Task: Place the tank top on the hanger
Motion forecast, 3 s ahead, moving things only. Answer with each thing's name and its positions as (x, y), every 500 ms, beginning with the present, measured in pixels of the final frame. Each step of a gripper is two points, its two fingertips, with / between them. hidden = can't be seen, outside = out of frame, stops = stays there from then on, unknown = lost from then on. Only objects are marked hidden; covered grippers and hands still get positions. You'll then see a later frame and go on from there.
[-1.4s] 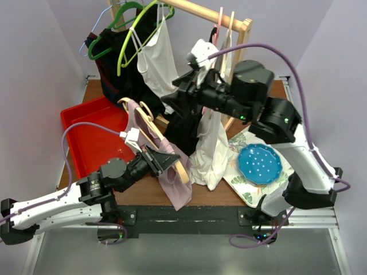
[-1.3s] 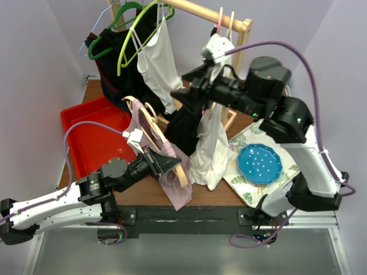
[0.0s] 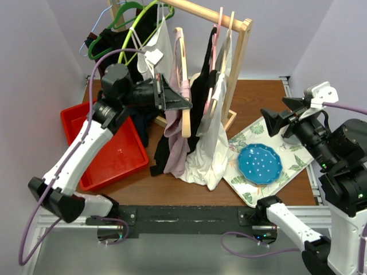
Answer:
mauve tank top: (177, 116) (182, 101) (188, 97) (187, 96) (187, 89) (187, 86) (187, 86)
light wooden hanger: (184, 84) (194, 64) (204, 56) (201, 57) (186, 56) (182, 55) (182, 55)
robot's left gripper: (192, 104)/(192, 104) (201, 81)/(201, 81) (210, 68)/(210, 68) (208, 71)/(208, 71) (182, 68)/(184, 67) (138, 78)/(152, 85) (86, 107)/(111, 115)
robot's right gripper: (262, 107)/(283, 97) (266, 118)/(286, 111) (262, 126)/(281, 120) (261, 129)/(280, 122) (263, 127)/(283, 122) (265, 119)/(291, 115) (289, 100)/(318, 105)

